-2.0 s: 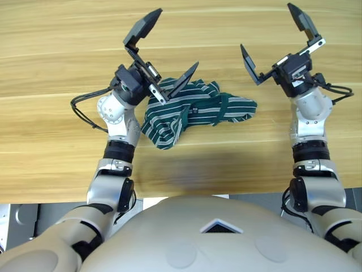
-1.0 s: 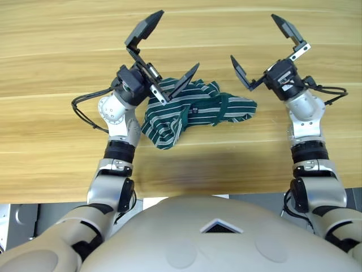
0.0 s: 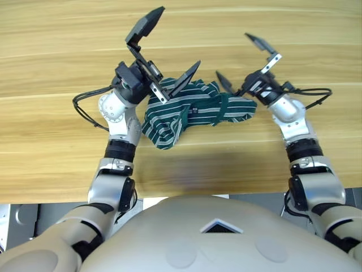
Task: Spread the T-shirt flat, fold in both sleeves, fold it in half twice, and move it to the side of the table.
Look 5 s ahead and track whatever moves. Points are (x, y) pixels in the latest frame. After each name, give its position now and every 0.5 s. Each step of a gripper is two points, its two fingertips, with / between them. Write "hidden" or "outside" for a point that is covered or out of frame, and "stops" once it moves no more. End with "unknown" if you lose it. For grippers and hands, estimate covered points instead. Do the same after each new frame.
green striped T-shirt: (192, 111) (193, 113) (194, 114) (195, 115) (196, 115) (193, 110) (190, 105) (187, 100) (187, 100) (187, 100) (189, 96)
left gripper: (165, 7)/(200, 61) (149, 28)/(177, 77) (133, 50)/(154, 92) (128, 66)/(143, 104) (141, 77)/(148, 110) (141, 88)/(146, 121) (137, 99)/(142, 133) (134, 109)/(139, 141) (136, 115)/(138, 135) (137, 120)/(138, 130) (138, 108)/(138, 111)
right gripper: (245, 33)/(216, 71) (254, 43)/(225, 81) (264, 52)/(233, 91) (267, 59)/(239, 96) (262, 61)/(242, 94) (259, 75)/(242, 106) (256, 91)/(242, 123) (253, 105)/(241, 135) (247, 109)/(240, 129) (242, 113)/(238, 123) (242, 109)/(241, 113)

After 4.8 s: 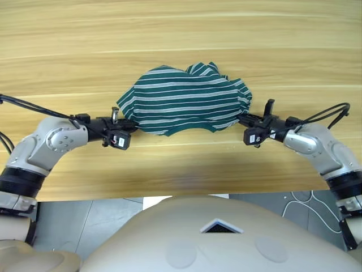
green striped T-shirt: (187, 100) (192, 90) (212, 159) (186, 50) (191, 27) (201, 62) (199, 81) (199, 84) stops
left gripper: (138, 123)/(138, 126) (137, 84)/(137, 88) (120, 160)/(120, 164) outside (134, 81)/(134, 84) (133, 103)/(133, 106) (143, 127)/(143, 132) (133, 123)/(133, 133) (114, 103)/(115, 115) (113, 88)/(114, 100) (122, 84)/(123, 96)
right gripper: (238, 116)/(238, 120) (248, 98)/(247, 102) (313, 175)/(311, 180) outside (262, 75)/(261, 79) (265, 102)/(264, 105) (261, 126)/(259, 135) (260, 119)/(253, 141) (256, 112)/(246, 141) (249, 115)/(240, 143) (247, 115)/(238, 143)

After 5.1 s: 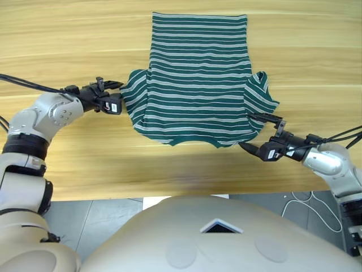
left gripper: (124, 84)/(125, 95) (129, 89)/(129, 94) (139, 87)/(139, 90) (154, 81)/(154, 85) (167, 84)/(167, 88) (176, 87)/(175, 94) (180, 81)/(178, 97) (181, 74)/(179, 101) (181, 72)/(180, 101) stops
right gripper: (247, 115)/(238, 143) (247, 115)/(238, 143) (245, 116)/(237, 144) (243, 117)/(235, 145) (242, 118)/(233, 146) (249, 108)/(236, 138) (270, 88)/(251, 122) (290, 81)/(273, 111) (281, 95)/(272, 112) (272, 109)/(271, 113) (266, 105)/(265, 109)

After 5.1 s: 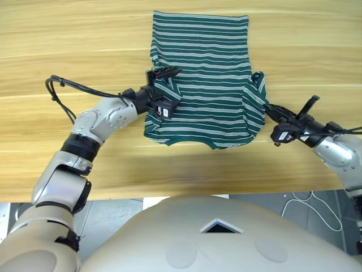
green striped T-shirt: (203, 83) (201, 81) (199, 80) (199, 80) (197, 82) (195, 85) stops
left gripper: (182, 70)/(180, 101) (183, 69)/(182, 101) (182, 68)/(181, 101) (167, 64)/(173, 100) (156, 81)/(163, 116) (153, 107)/(158, 140) (152, 106)/(158, 144) (137, 118)/(138, 147) (144, 115)/(144, 137) (149, 119)/(147, 141) (152, 131)/(151, 144)
right gripper: (265, 104)/(264, 108) (241, 104)/(241, 108) (227, 102)/(225, 108) (247, 91)/(239, 110) (254, 102)/(247, 127) (245, 128)/(246, 151) (239, 125)/(241, 149) (239, 126)/(241, 148) (238, 136)/(240, 147) (237, 139)/(238, 145) (236, 140)/(238, 144)

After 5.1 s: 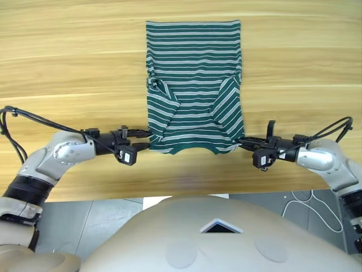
green striped T-shirt: (195, 86) (194, 87) (196, 102) (200, 118) (201, 102) (200, 86) (201, 79) (202, 73) (200, 70) stops
left gripper: (153, 134)/(152, 144) (155, 144)/(154, 147) (152, 156)/(152, 159) (148, 159)/(148, 162) (148, 112)/(148, 116) (150, 55)/(150, 58) (154, 52)/(154, 56) (157, 49)/(158, 54) (155, 45)/(158, 60) (115, 12)/(131, 15) (83, 0)/(102, 0)
right gripper: (236, 140)/(238, 144) (237, 140)/(238, 144) (247, 153)/(248, 157) (259, 160)/(260, 164) (257, 114)/(257, 118) (254, 63)/(253, 67) (252, 51)/(251, 55) (250, 42)/(247, 48) (243, 47)/(238, 58) (277, 5)/(261, 20) (262, 27)/(242, 60)

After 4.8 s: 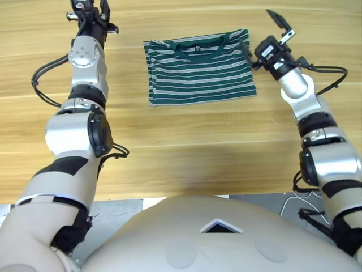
green striped T-shirt: (200, 70) (199, 70) (194, 73) (197, 87) (201, 102) (202, 110) (199, 106) (211, 96) (215, 93) stops
left gripper: (85, 0)/(104, 0) (80, 0)/(100, 0) (81, 0)/(100, 0) (84, 0)/(103, 0) (87, 0)/(106, 0) (89, 0)/(108, 0) (90, 0)/(110, 0) (96, 0)/(115, 0) (112, 0)/(135, 0) (180, 105)/(181, 126) (177, 127)/(174, 146)
right gripper: (266, 10)/(238, 39) (255, 53)/(249, 92) (249, 80)/(241, 108) (233, 86)/(224, 119) (218, 92)/(208, 129) (200, 65)/(190, 105) (172, 50)/(165, 81) (215, 35)/(194, 55) (240, 6)/(206, 10) (255, 96)/(249, 128) (254, 116)/(255, 142)

